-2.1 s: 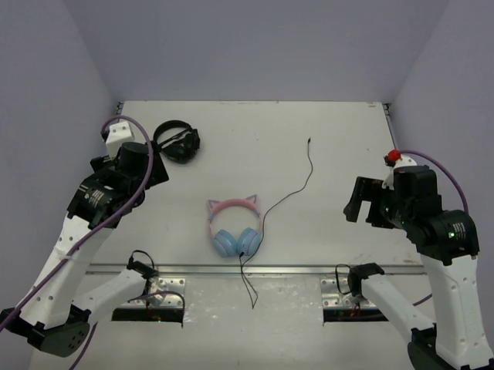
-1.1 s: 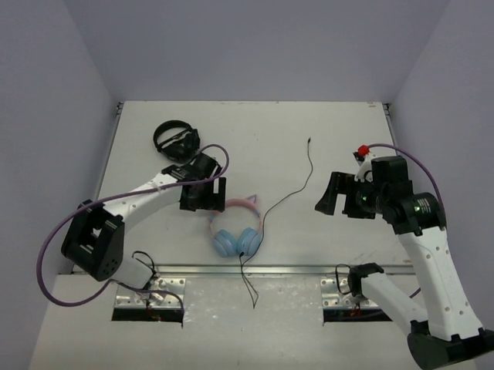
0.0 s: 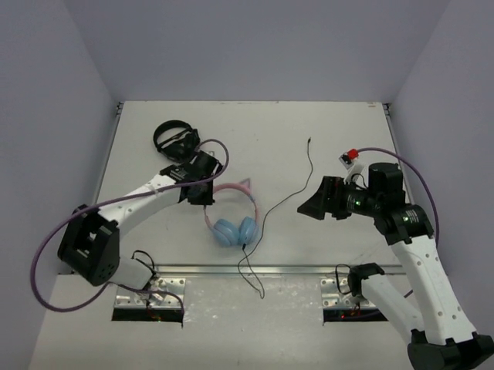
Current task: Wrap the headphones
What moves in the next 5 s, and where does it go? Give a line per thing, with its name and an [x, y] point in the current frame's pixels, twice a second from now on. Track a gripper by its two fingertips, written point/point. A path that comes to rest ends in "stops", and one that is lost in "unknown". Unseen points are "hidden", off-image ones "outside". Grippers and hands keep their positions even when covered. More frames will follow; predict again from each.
pink and blue cat-ear headphones: [232, 217] [234, 182] [235, 180] [236, 183] [244, 188] [245, 194] [242, 191] [228, 175] [215, 157] [212, 159] [225, 188]
black headphone cable: [272, 224] [266, 225] [266, 226] [265, 230] [270, 233] [281, 231] [285, 229] [285, 220] [278, 206] [276, 194] [292, 180]
robot's left gripper: [207, 202]/[209, 202] [198, 173]/[201, 172] [200, 172]/[203, 171] [202, 172]/[204, 171] [181, 150]/[212, 156] [214, 150]/[234, 166] [230, 166]/[231, 167] [194, 161]/[196, 162] [178, 150]/[180, 149] [163, 147]/[166, 147] [200, 179]/[202, 180]
robot's right gripper: [299, 209]/[317, 207] [266, 198]/[283, 191] [252, 181]/[273, 175] [244, 178]/[249, 176] [253, 180]/[258, 178] [254, 189]/[259, 186] [247, 193]/[267, 184] [273, 184]/[293, 172] [269, 203]/[273, 200] [270, 203]/[270, 203] [291, 162]/[291, 162]

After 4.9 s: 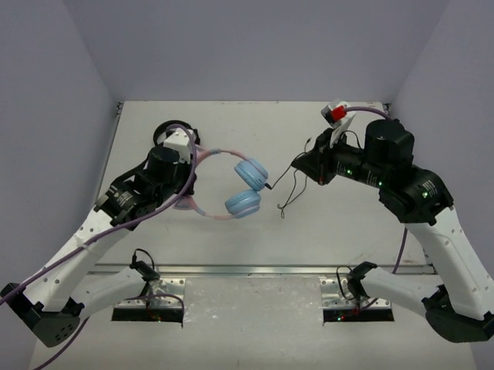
pink and blue cat-ear headphones: [224, 185] [236, 206] [239, 214] [240, 214] [242, 204] [243, 185] [235, 158] [229, 147] [219, 135] [209, 120] [202, 107]
black headphone cable: [292, 177] [290, 203] [285, 204] [281, 205] [275, 200] [256, 182] [250, 159] [241, 148] [228, 136] [215, 128] [204, 127]
robot's left gripper: [192, 175]/[194, 175] [216, 187]/[217, 187] [223, 194]/[224, 195] [225, 194]/[226, 195] [226, 181]/[227, 182] [220, 162]/[221, 163] [204, 139]/[206, 140] [193, 135]/[195, 135] [184, 130]/[185, 130] [174, 127]/[176, 127] [160, 118]/[162, 118]
robot's right gripper: [293, 162]/[293, 162] [280, 184]/[281, 183] [261, 182]/[266, 176] [258, 183]/[260, 180] [253, 191]/[257, 187] [236, 196]/[246, 187] [231, 192]/[243, 184] [255, 184]/[275, 176] [240, 199]/[252, 188] [206, 189]/[212, 182] [203, 212]/[203, 212]

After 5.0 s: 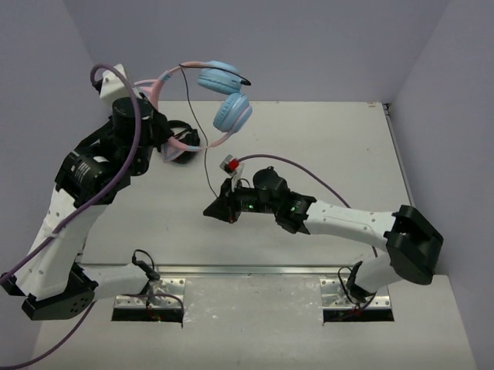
pink and blue cat-ear headphones: [202, 106] [197, 124] [210, 164] [231, 205] [237, 213] [244, 216] [247, 217] [242, 217] [239, 191] [239, 158] [242, 144]
black headphone cable: [204, 127] [203, 143] [220, 177] [244, 217] [252, 225] [257, 220] [260, 213] [264, 214] [252, 185] [240, 150] [239, 142]
robot's left gripper: [160, 118]/[162, 118] [147, 124]/[148, 124] [173, 156]/[175, 156] [209, 188]/[210, 189] [219, 196]/[220, 197] [223, 195]/[224, 196] [228, 195]/[229, 196] [222, 195]/[223, 196] [208, 171]/[210, 172] [208, 130]/[210, 131] [205, 129]/[206, 129]
robot's right gripper: [203, 212]/[203, 212] [204, 219]/[204, 219] [212, 204]/[212, 204] [244, 189]/[244, 189] [241, 174]/[241, 174] [253, 174]/[253, 174] [264, 170]/[264, 170] [285, 162]/[285, 162] [282, 176]/[284, 175] [238, 177]/[247, 171] [227, 180]/[238, 172]

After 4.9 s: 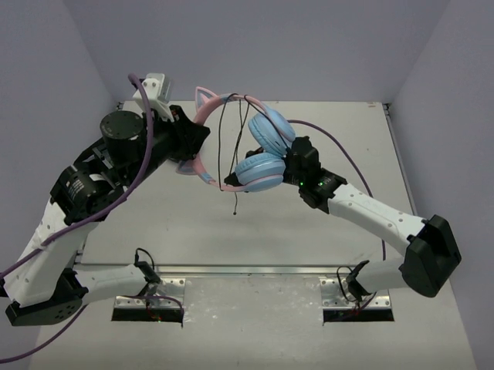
pink and blue cat-ear headphones: [242, 144] [238, 141] [235, 143] [233, 144] [233, 143] [235, 140] [236, 131] [233, 130] [231, 127] [230, 127] [227, 127]
black headphone cable: [239, 143] [234, 140] [233, 141] [231, 139] [230, 138] [232, 135] [232, 128] [230, 126] [227, 124] [225, 123] [222, 124]
robot's left gripper: [205, 128]/[207, 128] [200, 126]/[202, 126] [196, 128]/[198, 128] [196, 128]/[197, 128] [195, 126]/[197, 127] [198, 125]/[200, 125] [197, 116]/[198, 117] [194, 117]/[196, 117] [190, 116]/[192, 116] stops
robot's right gripper: [225, 179]/[237, 170] [223, 183]/[231, 174] [235, 177]/[251, 168] [240, 186]/[254, 173] [237, 184]/[250, 174] [226, 182]/[228, 180] [221, 178]/[223, 176] [220, 180]/[223, 178] [226, 189]/[227, 188] [225, 187]/[231, 184] [225, 183]/[229, 180]

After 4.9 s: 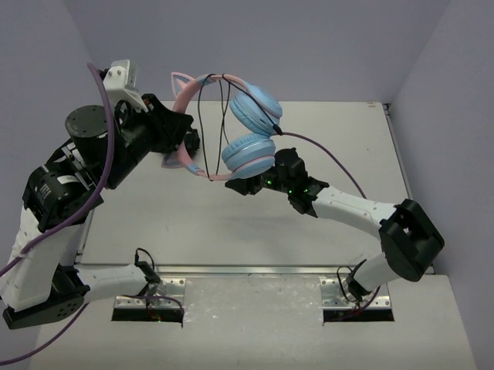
pink and blue cat-ear headphones: [227, 127] [227, 128] [219, 120] [220, 99] [222, 116] [230, 157] [246, 205] [246, 216] [243, 206] [240, 194] [239, 184]
black headphone cable: [222, 124] [222, 126] [217, 120] [221, 120] [225, 137] [233, 164] [247, 202] [248, 212] [245, 203] [243, 192] [244, 182]
robot's left gripper: [187, 117]/[189, 117] [188, 119]/[189, 119] [176, 118]/[178, 118] [176, 107]/[178, 106] [175, 122]/[177, 121] [202, 160]/[203, 160] [232, 195]/[233, 195] [223, 197]/[225, 199] [213, 189]/[215, 190] [206, 186]/[208, 187] [200, 178]/[202, 178]
robot's right gripper: [225, 183]/[229, 181] [224, 176]/[225, 175] [228, 187]/[228, 187] [235, 210]/[235, 210] [240, 208]/[240, 208] [243, 188]/[243, 188] [259, 186]/[259, 186] [258, 188]/[258, 188] [261, 183]/[261, 183] [269, 181]/[269, 181] [285, 178]/[285, 178]

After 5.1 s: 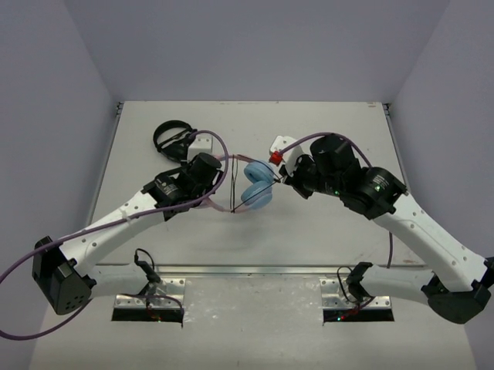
pink and blue cat-ear headphones: [239, 183] [251, 200] [253, 212] [250, 207] [247, 199] [251, 202] [255, 201] [254, 192] [246, 184] [232, 180] [202, 189]
black headphone cable: [245, 182] [254, 196] [253, 206] [252, 201] [252, 195] [257, 198] [261, 197] [262, 188] [253, 178] [236, 173] [204, 181]
robot's left gripper: [202, 179]/[204, 179] [222, 190]/[224, 191] [226, 198]/[227, 199] [222, 192]/[224, 193] [217, 182]/[219, 183] [224, 182]/[227, 184] [230, 180]/[232, 181] [232, 168]/[234, 170] [230, 161]/[232, 162] [205, 164]/[207, 165] [171, 185]/[173, 185]
robot's right gripper: [285, 178]/[285, 178] [270, 171]/[270, 171] [259, 176]/[259, 176] [261, 174]/[261, 174] [265, 169]/[265, 169] [272, 169]/[273, 168] [269, 168]/[271, 166] [276, 178]/[281, 173] [297, 193]/[311, 190] [305, 201]/[321, 202] [299, 209]/[313, 210]

